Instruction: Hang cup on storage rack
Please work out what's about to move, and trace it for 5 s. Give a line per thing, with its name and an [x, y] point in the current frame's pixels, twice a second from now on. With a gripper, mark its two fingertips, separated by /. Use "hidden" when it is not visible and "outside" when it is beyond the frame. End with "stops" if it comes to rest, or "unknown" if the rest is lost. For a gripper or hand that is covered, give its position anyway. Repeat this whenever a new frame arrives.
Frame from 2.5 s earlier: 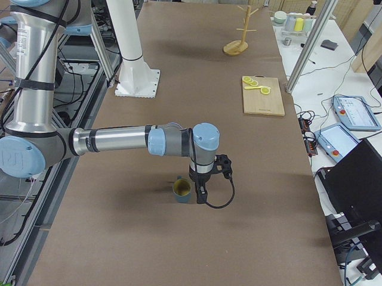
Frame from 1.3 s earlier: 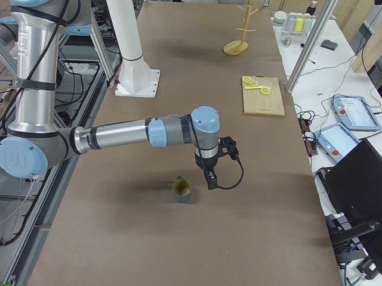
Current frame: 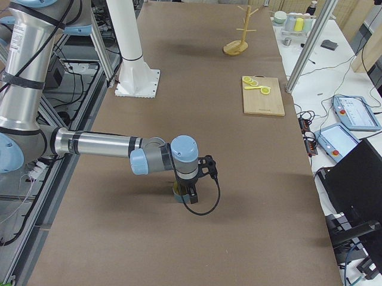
blue cup with yellow interior: [182, 190] [182, 190] [186, 189] [190, 188] [212, 170] [229, 144] [228, 122] [227, 99] [222, 89] [216, 85] [211, 82]
robot's right gripper: [188, 181]/[193, 200] [188, 189]/[192, 208] [187, 194]/[190, 204] [194, 195]/[194, 196] [218, 177]/[219, 178] [240, 145]/[240, 146] [241, 117]/[241, 117] [230, 99]/[230, 99] [218, 85]/[218, 86] [210, 80]/[210, 81] [212, 77]/[210, 81]

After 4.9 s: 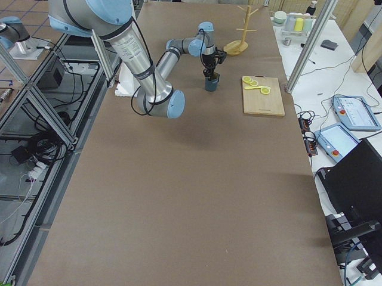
robot's left gripper: outside outside outside outside [228, 8]/[222, 10] [230, 36]/[222, 38] [226, 54]/[218, 57] [224, 66]/[216, 69] [219, 74]/[211, 76] [219, 78]/[212, 80] [220, 79]/[214, 81]
robot's right gripper: [212, 78]/[210, 81] [218, 69]/[214, 78] [231, 76]/[230, 86] [242, 98]/[244, 110] [242, 131]/[246, 146] [230, 161]/[234, 179] [209, 184]/[211, 204] [206, 187]/[208, 207] stops

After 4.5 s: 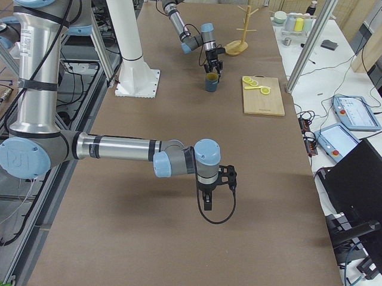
blue cup with yellow interior: [211, 82] [212, 82] [212, 83] [212, 83] [212, 83] [211, 84] [210, 83] [219, 74] [228, 65] [236, 55] [242, 44]
robot's left gripper: [219, 78]/[212, 80] [220, 79]/[214, 81] [222, 79]/[216, 81] [222, 79]/[216, 81] [221, 80]/[216, 81] [219, 81]/[216, 82] [216, 81]/[216, 81] [221, 76]/[221, 77] [232, 66]/[232, 66] [238, 55]/[238, 55] [241, 48]/[241, 48]

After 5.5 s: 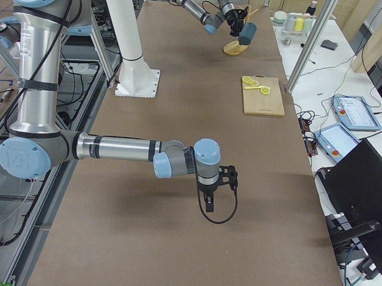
blue cup with yellow interior: [247, 33] [248, 29] [249, 25] [249, 22] [248, 20] [247, 18] [246, 17] [247, 16] [249, 16] stops
robot's left gripper: [241, 41]/[241, 41] [243, 36]/[243, 35] [242, 35]/[242, 34] [241, 30]/[241, 30] [240, 28]/[240, 27] [239, 26]/[239, 26] [239, 26]/[240, 25] [240, 25]/[240, 25] [242, 25]/[242, 24] stops

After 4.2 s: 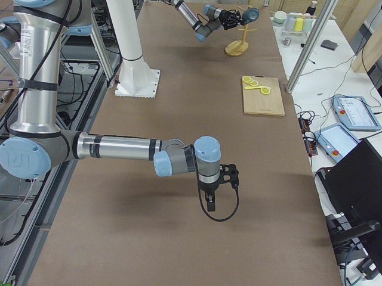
robot's left gripper: [243, 25]/[244, 25] [244, 24]/[245, 24] [244, 26]/[244, 26] [243, 28]/[244, 28] [243, 28]/[243, 28] [241, 30]/[243, 27] [237, 32]/[244, 21] [236, 27]/[243, 16] [230, 28]/[237, 14] [220, 36]/[223, 22] [215, 34]/[214, 22]

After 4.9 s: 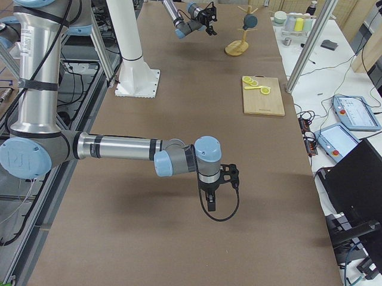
robot's left gripper: [215, 35]/[215, 23] [213, 30]/[209, 22] [216, 32]/[209, 32] [219, 30]/[211, 35] [226, 22]/[219, 31] [232, 5]/[225, 14] outside/[219, 4] outside/[214, 2] outside/[209, 2] outside outside

